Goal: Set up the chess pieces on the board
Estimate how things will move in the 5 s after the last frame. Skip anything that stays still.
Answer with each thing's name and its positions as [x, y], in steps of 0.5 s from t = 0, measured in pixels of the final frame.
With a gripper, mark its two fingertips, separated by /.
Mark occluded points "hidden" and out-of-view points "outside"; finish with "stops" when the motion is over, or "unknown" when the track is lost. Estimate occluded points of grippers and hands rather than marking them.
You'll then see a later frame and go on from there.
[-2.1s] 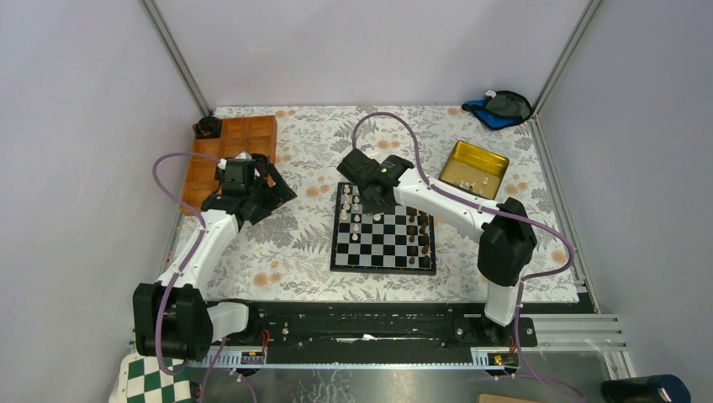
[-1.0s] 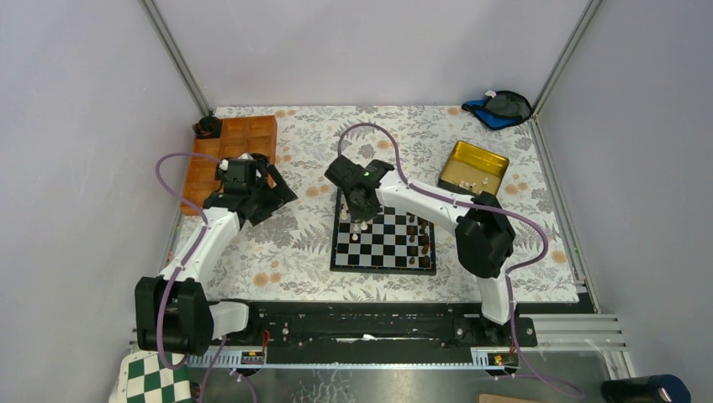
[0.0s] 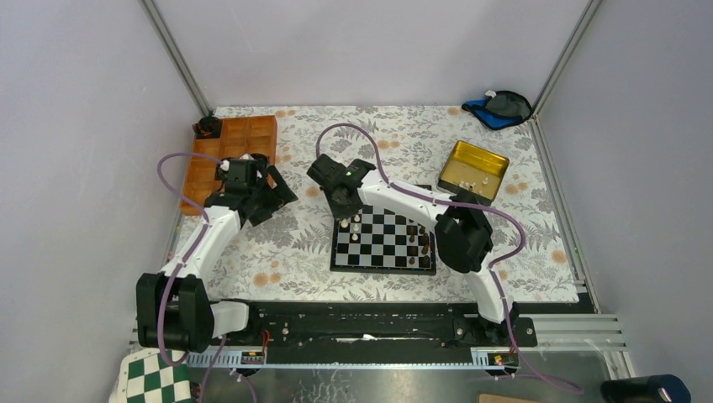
right gripper: [341, 220]/[349, 219] [340, 221]/[348, 219] [340, 222]/[348, 219] [340, 222]/[348, 221] [340, 223]/[348, 222] [340, 224]/[348, 222] [340, 224]/[349, 223] [340, 226]/[350, 224] [340, 228]/[352, 226] [350, 226]/[361, 224] [367, 219]/[378, 218]

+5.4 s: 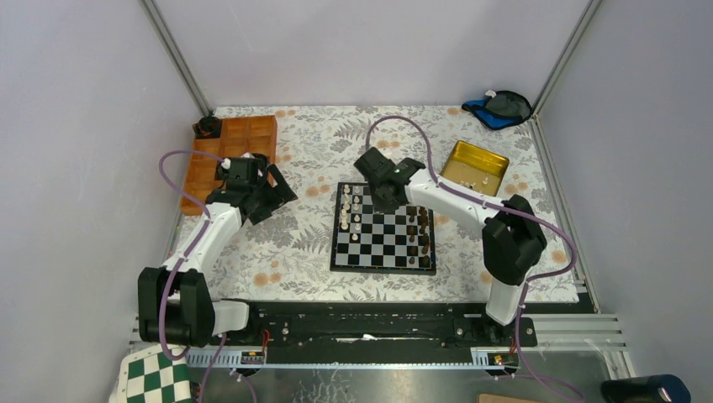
right gripper: [381, 214]/[392, 213] [369, 222]/[380, 220] [361, 227]/[370, 225] [368, 222]/[377, 220] [391, 208]/[400, 207] [414, 194]/[423, 194] [437, 180]/[446, 182] [460, 166]/[470, 169] [470, 165]/[480, 169] [474, 170]/[484, 174] [478, 175]/[488, 180]

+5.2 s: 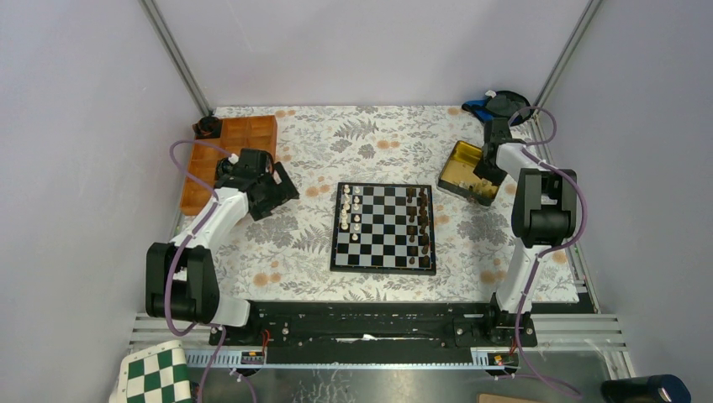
right gripper: [479, 177]/[489, 181] [479, 177]/[489, 181] [479, 177]/[489, 181] [480, 177]/[489, 181] [481, 178]/[488, 180] [481, 176]/[487, 178] [445, 197]/[452, 198] [403, 223]/[410, 222] [361, 250]/[368, 247] [351, 258]/[358, 255] [351, 258]/[357, 255]

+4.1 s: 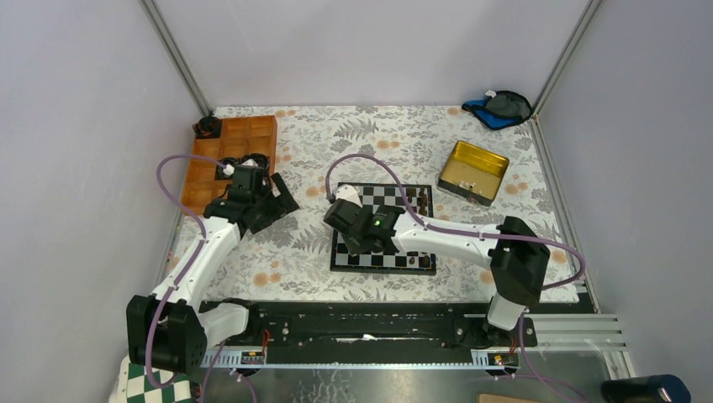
right gripper: [353, 255]/[360, 252] [351, 259]/[357, 256] [351, 257]/[358, 253] [352, 252]/[359, 249] [351, 252]/[359, 248] [349, 250]/[359, 245] [360, 225]/[370, 222] [435, 162]/[446, 163] [484, 158]/[494, 161] [499, 163]/[508, 167] [498, 170]/[506, 173]

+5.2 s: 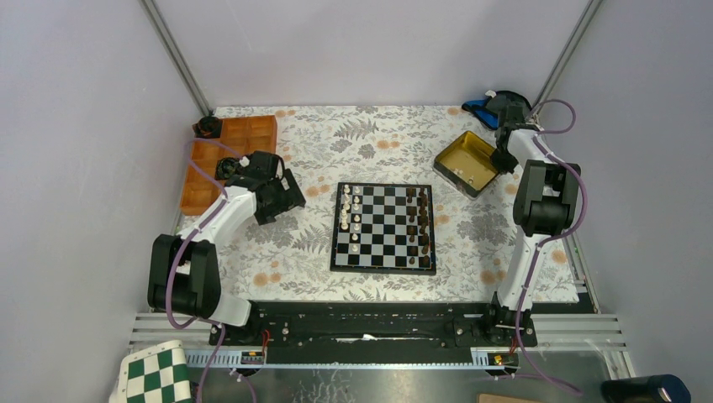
right gripper: [498, 170]/[505, 174] [499, 171]/[506, 174] [498, 175]/[505, 176] [495, 179]/[503, 180] [493, 179]/[502, 180] [487, 172]/[497, 174] [473, 169]/[483, 172] [459, 166]/[470, 169] [452, 166]/[463, 169] stops

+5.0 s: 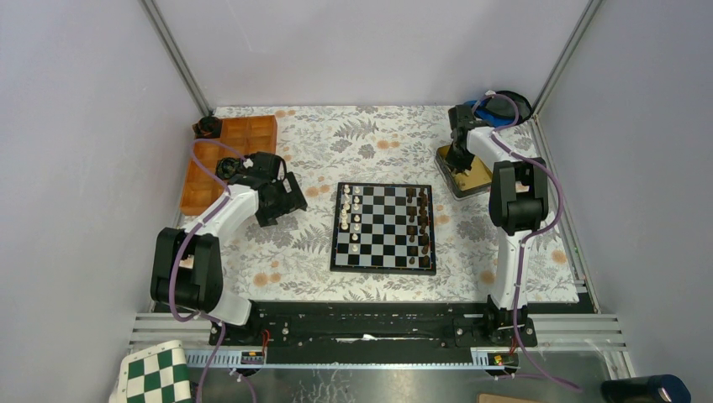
white chess piece: [456, 169] [460, 153] hidden hidden hidden hidden hidden hidden hidden hidden hidden
right gripper: [452, 170]/[459, 173] [457, 150]/[463, 153] [390, 177]/[396, 176] [348, 243]/[355, 241] [337, 268]/[343, 265] [338, 264]/[345, 260] stops

